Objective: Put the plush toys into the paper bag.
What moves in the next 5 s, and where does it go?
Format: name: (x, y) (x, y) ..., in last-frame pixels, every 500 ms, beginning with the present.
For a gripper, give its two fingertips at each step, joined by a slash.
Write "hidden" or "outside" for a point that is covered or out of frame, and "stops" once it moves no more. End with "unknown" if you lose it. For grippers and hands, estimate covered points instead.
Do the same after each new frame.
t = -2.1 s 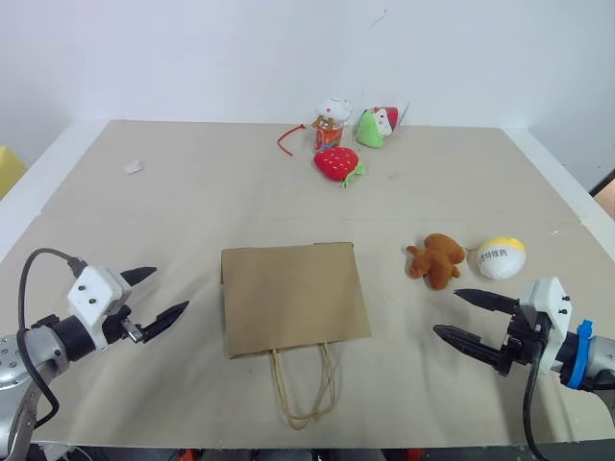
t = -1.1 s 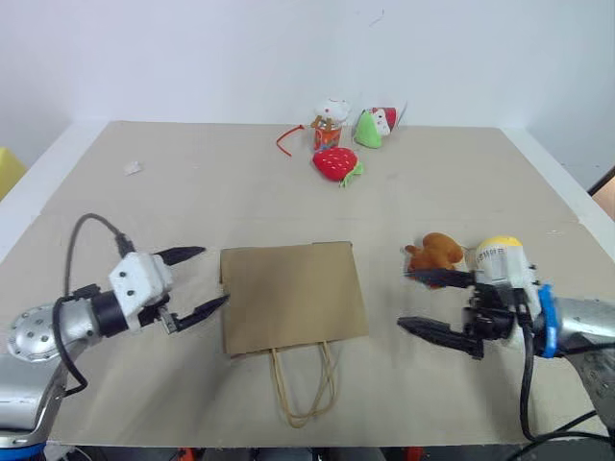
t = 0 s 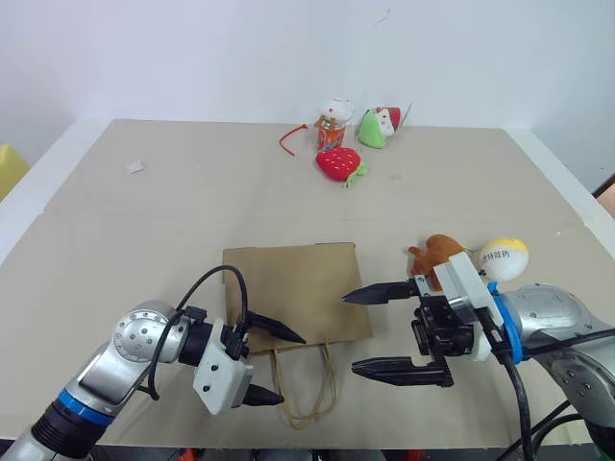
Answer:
brown paper bag: (294, 299) (297, 296) (295, 276) (296, 248) (302, 244) (305, 248) (304, 251) (303, 248) (303, 247) (300, 246) (294, 245)
left gripper: (307, 343)/(284, 400) (311, 358)/(296, 385) (307, 314)/(305, 318) (311, 247)/(310, 251) (317, 227)/(316, 231) (320, 208)/(320, 211) (319, 178)/(321, 182) (327, 166)/(328, 170) (335, 166)/(336, 171) (334, 175)/(335, 180) (312, 206)/(313, 210)
right gripper: (341, 300)/(351, 368) (343, 299)/(349, 365) (346, 298)/(351, 359) (342, 293)/(344, 327) (320, 276)/(319, 281) (302, 266)/(301, 271) (301, 278)/(300, 283) (300, 278)/(299, 283) (299, 277)/(298, 282) (306, 273)/(303, 281) (343, 255)/(330, 280)

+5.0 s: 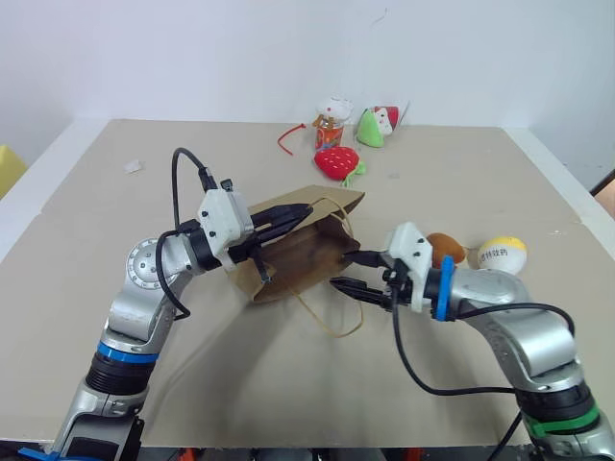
brown paper bag: (294, 245) (296, 247) (296, 246) (294, 244) (293, 243) (291, 233) (288, 232) (291, 237) stops
brown plush bear: (435, 260) (435, 260) (434, 260) (426, 256) (332, 263) (293, 240) (285, 245) (284, 255) stops
white and yellow plush capsule: (502, 258) hidden (502, 258) (502, 258) hidden (502, 258) (502, 258) (502, 258) (507, 259) (455, 259) (364, 256)
right gripper: (343, 255)/(330, 280) (456, 225)/(425, 252) (445, 243)/(417, 266) (426, 252)/(421, 256) (338, 253)/(334, 264) (293, 229)/(288, 238) (330, 218)/(314, 250) (490, 211)/(458, 237) (503, 240)/(480, 263) (446, 246)/(435, 264) (350, 247)/(341, 255)

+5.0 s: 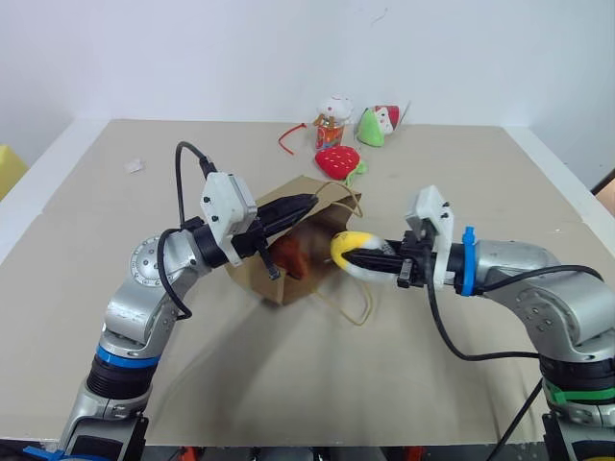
brown paper bag: (293, 240) (290, 239) (292, 240) (290, 242) (292, 241) (304, 240) (337, 240) (318, 244) (319, 250) stops
brown plush bear: (288, 256) (286, 256) (290, 261) (289, 260) (291, 259) (307, 258) (355, 253) (325, 262) stops
white and yellow plush capsule: (364, 256) (311, 231) (327, 245) (313, 242) (317, 242) (327, 238) (351, 218) (329, 230) (330, 239) stops
left gripper: (317, 197)/(318, 201) (316, 194)/(317, 198) (316, 194)/(317, 198) (320, 193)/(321, 197) (319, 193)/(320, 197) (316, 189)/(317, 193) (309, 170)/(310, 174) (304, 174)/(308, 181) (291, 173)/(307, 195) (270, 171)/(298, 219) (267, 228)/(285, 278)
right gripper: (350, 247)/(341, 255) (298, 222)/(289, 230) (324, 218)/(302, 250) (378, 254)/(358, 283) (365, 271)/(346, 290) (373, 262)/(368, 267) (404, 189)/(401, 194) (389, 188)/(382, 200) (424, 156)/(404, 194) (417, 227)/(410, 255) (352, 273)/(351, 278)

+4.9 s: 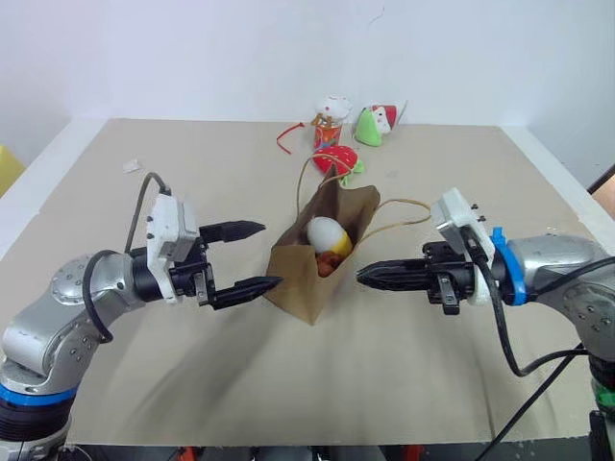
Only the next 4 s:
brown paper bag: (319, 250) (318, 248) (316, 246) (315, 246) (319, 242) (315, 248) (313, 278) (331, 319) (329, 322)
white and yellow plush capsule: (330, 238) (327, 236) (324, 234) (323, 233) (330, 227) (329, 232) (333, 262) (357, 314) (353, 321)
left gripper: (266, 227)/(283, 279) (271, 231)/(290, 278) (276, 235)/(297, 278) (281, 231)/(306, 264) (295, 240)/(300, 250) (286, 247)/(286, 250) (271, 261)/(271, 266) (278, 282)/(277, 295) (269, 261)/(258, 312)
right gripper: (357, 274)/(357, 279) (330, 272)/(330, 276) (303, 269)/(303, 274) (298, 268)/(298, 273) (299, 267)/(299, 272) (369, 204)/(363, 228) (431, 172)/(429, 218) (441, 166)/(439, 213) (430, 179)/(430, 228)

